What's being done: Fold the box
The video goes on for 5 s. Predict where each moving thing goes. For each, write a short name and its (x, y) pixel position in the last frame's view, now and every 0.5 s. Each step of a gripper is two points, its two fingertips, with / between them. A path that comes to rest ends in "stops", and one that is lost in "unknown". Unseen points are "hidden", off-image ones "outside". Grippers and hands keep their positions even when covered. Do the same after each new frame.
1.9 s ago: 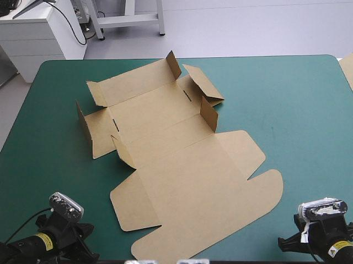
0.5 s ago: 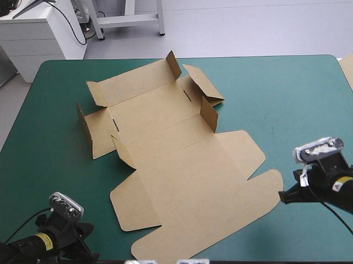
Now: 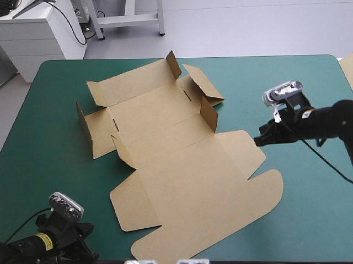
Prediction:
brown cardboard box: (179, 160) (179, 160) (179, 160) (179, 160) (181, 161) (182, 164) (183, 166) (184, 168) stops
left gripper: (74, 223)/(93, 227) (74, 223)/(93, 227) (74, 223)/(93, 227) (74, 223)/(93, 227) (74, 223)/(93, 227) (74, 223)/(93, 227) (74, 223)/(93, 227) (74, 223)/(93, 227) (74, 223)/(93, 227) (73, 224)/(91, 228) (66, 211)/(85, 216)
right gripper: (260, 130)/(272, 127) (243, 110)/(254, 113) (226, 111)/(236, 112) (210, 113)/(218, 110) (204, 116)/(210, 113) (200, 118)/(203, 114) (193, 118)/(195, 114) (186, 118)/(187, 114) (193, 104)/(195, 96) (213, 86)/(219, 75) (229, 88)/(237, 78)

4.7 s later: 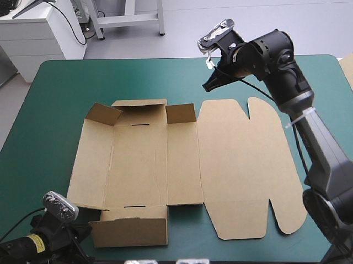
left gripper: (72, 224)/(90, 228) (62, 202)/(81, 207) (57, 179)/(77, 184) (74, 153)/(90, 160) (79, 148)/(91, 155) (58, 151)/(64, 160) (25, 154)/(30, 162) (49, 150)/(56, 160) (70, 165)/(80, 166) (81, 175)/(91, 175) (87, 178)/(94, 178)
right gripper: (222, 80)/(229, 69) (233, 93)/(242, 84) (246, 109)/(257, 100) (264, 134)/(277, 127) (278, 164)/(293, 159) (279, 171)/(295, 167) (277, 173)/(293, 168) (276, 171)/(292, 166) (275, 170)/(291, 165) stops

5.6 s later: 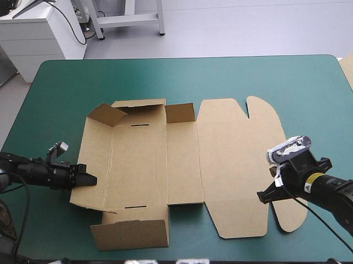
brown cardboard box: (186, 169) (188, 164) (193, 150) (197, 166) (195, 182) (188, 192) (186, 195) stops
left gripper: (95, 181)/(97, 181) (97, 166)/(100, 166) (105, 127)/(108, 128) (125, 113)/(127, 116) (146, 111)/(147, 115) (158, 122)/(158, 126) stops
right gripper: (271, 170)/(287, 166) (271, 170)/(287, 165) (274, 168)/(290, 163) (284, 153)/(302, 149) (291, 146)/(309, 142) (290, 145)/(309, 141) (283, 135)/(300, 132) (267, 120)/(282, 118) (251, 107)/(265, 106) (249, 113)/(262, 112) (248, 124)/(260, 122)

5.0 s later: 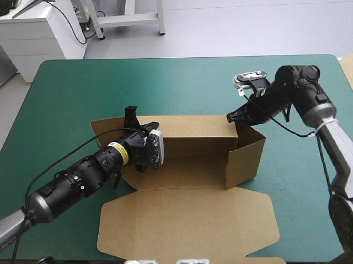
left gripper: (159, 124)/(159, 128) (159, 124)/(159, 128) (159, 124)/(159, 128) (159, 124)/(159, 128) (159, 124)/(159, 128) (160, 124)/(160, 128) (160, 123)/(160, 127) (169, 128)/(169, 137) (176, 133)/(176, 152) (180, 135)/(181, 168) (178, 137)/(179, 143)
right gripper: (247, 123)/(259, 122) (246, 134)/(257, 134) (242, 148)/(250, 150) (240, 158)/(250, 156) (231, 167)/(244, 157) (227, 163)/(240, 154) (223, 159)/(236, 150) (224, 152)/(234, 145) (226, 146)/(234, 142) (229, 143)/(234, 140) (231, 142)/(236, 139)

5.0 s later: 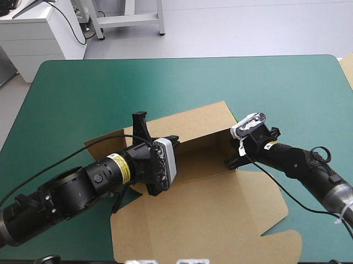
brown cardboard box: (190, 190) (193, 189) (196, 188) (200, 186) (205, 182) (207, 176) (205, 173) (206, 172) (212, 162) (219, 152) (222, 145)
left gripper: (178, 137)/(179, 143) (137, 125)/(143, 130) (96, 113)/(107, 117) (69, 106)/(83, 108) (66, 106)/(81, 109) (67, 109)/(81, 112) (67, 110)/(82, 114) (68, 110)/(82, 114) (66, 109)/(80, 113) (63, 108)/(77, 111) (70, 109)/(83, 112)
right gripper: (231, 142)/(236, 139) (234, 141)/(240, 138) (238, 139)/(244, 136) (242, 137)/(247, 135) (241, 130)/(247, 128) (232, 115)/(240, 113) (228, 113)/(237, 111) (227, 115)/(234, 113) (240, 103)/(247, 102) (254, 91)/(260, 90) (262, 84)/(268, 83)

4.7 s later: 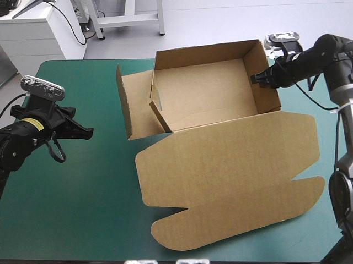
brown cardboard box: (222, 147) (223, 144) (223, 142) (219, 141) (215, 138) (214, 137) (210, 134) (206, 130) (202, 128) (204, 155) (200, 168)
left gripper: (62, 108)/(76, 111) (78, 110)/(90, 112) (99, 110)/(108, 111) (126, 103)/(134, 101) (134, 98)/(144, 96) (135, 95)/(145, 93) (136, 90)/(148, 94) (136, 86)/(149, 90) (136, 83)/(149, 85) (142, 106)/(149, 107) (140, 120)/(146, 121)
right gripper: (261, 86)/(266, 85) (263, 83)/(269, 82) (265, 80)/(270, 79) (262, 79)/(268, 78) (257, 77)/(262, 76) (252, 78)/(257, 77) (247, 77)/(253, 76) (242, 74)/(248, 73) (238, 72)/(243, 71) (238, 96)/(243, 95) (232, 112)/(238, 111)

